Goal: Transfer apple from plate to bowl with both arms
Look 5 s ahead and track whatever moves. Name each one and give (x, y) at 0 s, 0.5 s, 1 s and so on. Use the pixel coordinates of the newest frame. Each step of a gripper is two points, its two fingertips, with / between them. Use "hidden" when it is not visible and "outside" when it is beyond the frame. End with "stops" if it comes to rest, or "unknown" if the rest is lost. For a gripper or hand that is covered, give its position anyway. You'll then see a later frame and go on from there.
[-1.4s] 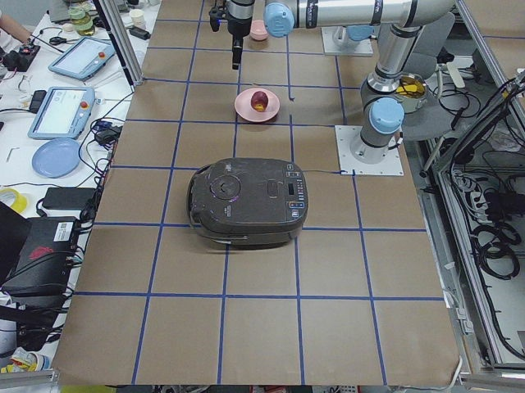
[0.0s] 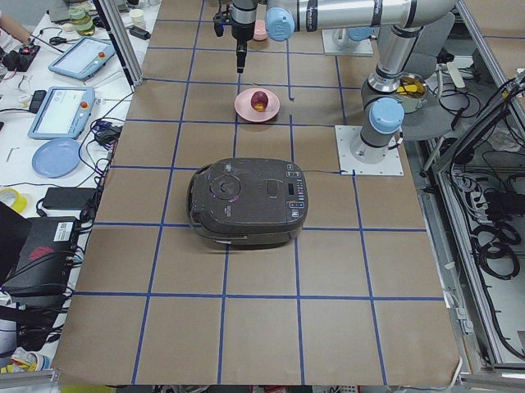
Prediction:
red apple: (259, 102) (259, 102) (259, 102) (259, 102) (259, 102) (259, 102) (259, 102) (259, 102) (257, 98) (254, 93) (252, 83)
left gripper: (240, 73)/(240, 66) (239, 72)/(240, 65) (239, 72)/(240, 64) (240, 71)/(241, 63) (245, 68)/(245, 60) (249, 79)/(249, 71) (252, 92)/(252, 83) (255, 105)/(255, 96) (254, 103)/(254, 94) (251, 98)/(252, 89) (251, 88)/(251, 79)
right gripper: outside outside outside outside outside outside outside (262, 25)/(262, 22) (260, 33)/(260, 30) (259, 42)/(259, 39) outside

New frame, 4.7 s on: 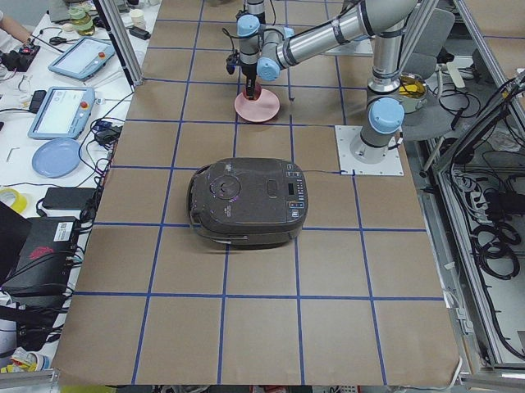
red apple: (253, 91) (252, 78) (251, 64) (252, 57) (257, 56) stops
left gripper: (250, 97)/(251, 88) (251, 83)/(251, 74) (252, 70)/(252, 61) (254, 63)/(254, 54) (259, 61)/(258, 52) (259, 59)/(258, 51) (255, 57)/(255, 50) (248, 58)/(248, 52) (241, 61)/(241, 55) stops

